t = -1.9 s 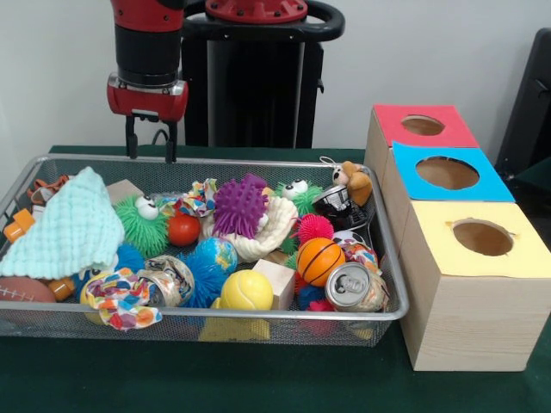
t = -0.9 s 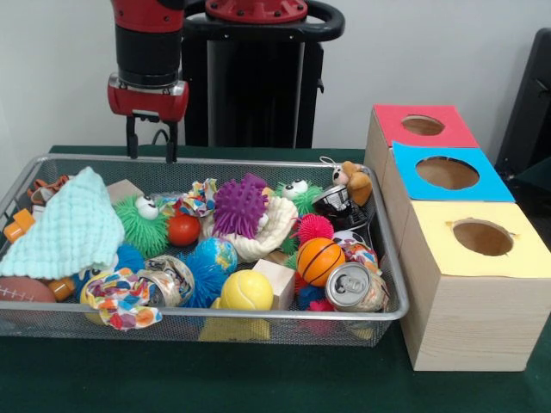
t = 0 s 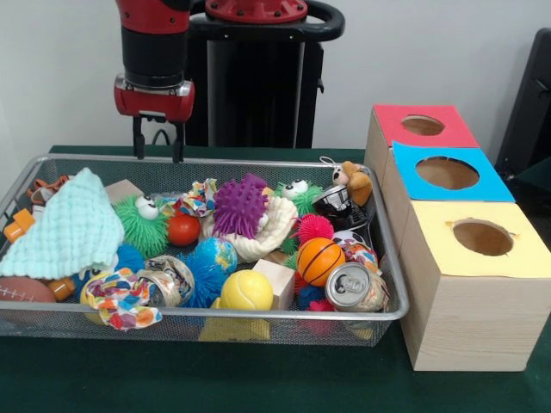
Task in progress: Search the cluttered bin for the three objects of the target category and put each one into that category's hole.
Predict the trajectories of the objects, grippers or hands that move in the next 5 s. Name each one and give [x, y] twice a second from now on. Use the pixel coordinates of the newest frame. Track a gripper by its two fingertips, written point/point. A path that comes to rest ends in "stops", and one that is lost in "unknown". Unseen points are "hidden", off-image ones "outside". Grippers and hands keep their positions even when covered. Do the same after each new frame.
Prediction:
crushed clear plastic bottle: [175, 203] [175, 203] [175, 203] [175, 203] [175, 205] [175, 207] [175, 208] [174, 208] [171, 208] [165, 206] [160, 200]
gripper: [170, 159]/[142, 157] [173, 159]/[145, 156] [176, 167]/[147, 165] [181, 182]/[153, 180] [190, 192]/[163, 191] [198, 199]/[172, 199] [196, 199]/[170, 198] [190, 198]/[172, 198] [187, 197]/[171, 196] [171, 192]/[167, 192] [159, 181]/[158, 181]

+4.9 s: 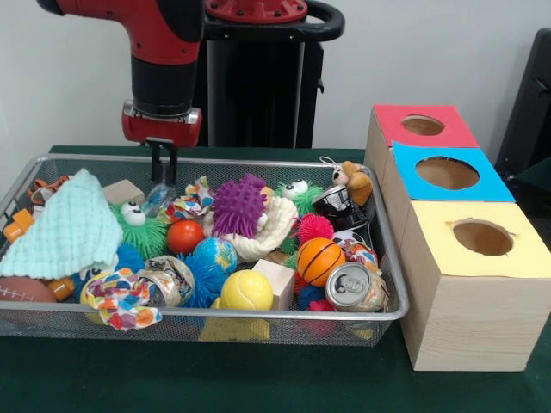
crushed clear plastic bottle: [160, 200] [158, 196] [157, 186] [148, 182] [149, 172] [162, 161] [185, 153] [199, 183] [203, 219] [198, 219] [198, 219]
gripper: [161, 182]/[160, 182] [151, 177]/[151, 177] [142, 170]/[142, 170] [134, 162]/[134, 162] [132, 153]/[132, 153] [144, 140]/[144, 140] [166, 131]/[166, 131] [193, 129]/[193, 129] [222, 124]/[222, 124] [237, 123]/[228, 122] [244, 125]/[209, 121]

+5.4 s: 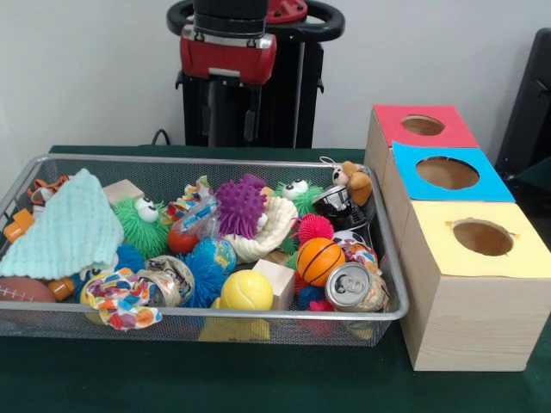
gripper: [240, 135]/[206, 132] [235, 160]/[203, 157] [235, 179]/[202, 175] [229, 189]/[197, 186] [226, 205]/[193, 201] [232, 218]/[199, 214] [218, 216]/[186, 212] [201, 211]/[168, 206] [201, 215]/[169, 210] [203, 229]/[172, 225] [200, 226]/[170, 222]

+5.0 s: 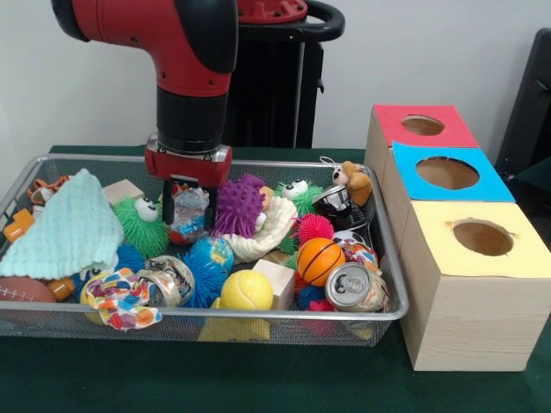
crushed clear plastic bottle: [189, 214] [200, 202] [199, 196] [190, 198] stops
crumpled multicoloured paper: [187, 194] [184, 183] [192, 175] [198, 170] [200, 169] [199, 166] [206, 168] stops
gripper: [200, 226]/[170, 222] [210, 217]/[181, 213] [215, 203]/[186, 199] [204, 185]/[175, 181] [207, 177]/[178, 172] [227, 183]/[198, 180] [239, 187]/[211, 184] [225, 177]/[196, 174] [192, 156]/[162, 151] [190, 152]/[160, 146] [201, 159]/[172, 154]

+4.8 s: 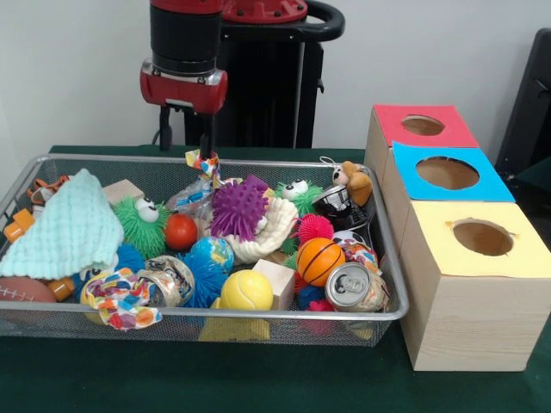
gripper: [198, 156]/[168, 151] [205, 161]/[176, 157] [209, 179]/[179, 174] [201, 209]/[169, 202] [178, 220]/[146, 211] [159, 213]/[129, 203] [167, 222]/[138, 211] [191, 227]/[164, 217] [208, 225]/[180, 215] [195, 218]/[168, 206] [193, 213]/[166, 201]

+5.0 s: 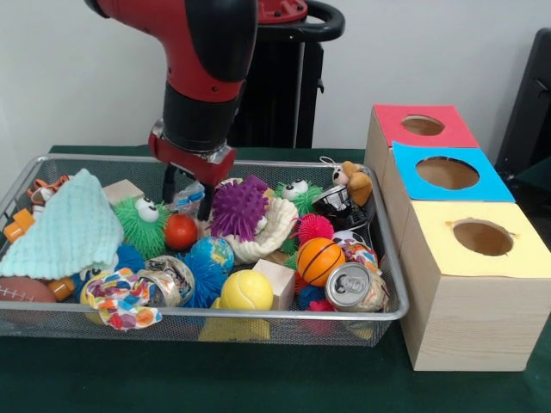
crumpled multicoloured paper: [205, 174] [207, 170] [207, 168] [207, 167] [207, 167] [208, 167] [208, 167] [208, 167] [208, 167] [208, 167] [216, 167]
gripper: [189, 214]/[162, 202] [209, 209]/[182, 197] [243, 210]/[215, 198] [246, 211]/[219, 199] [190, 199]/[164, 185] [142, 192]/[119, 176] [144, 195]/[121, 180] [145, 196]/[122, 180] [149, 194]/[126, 179] [168, 188]/[146, 175] [164, 192]/[144, 179]

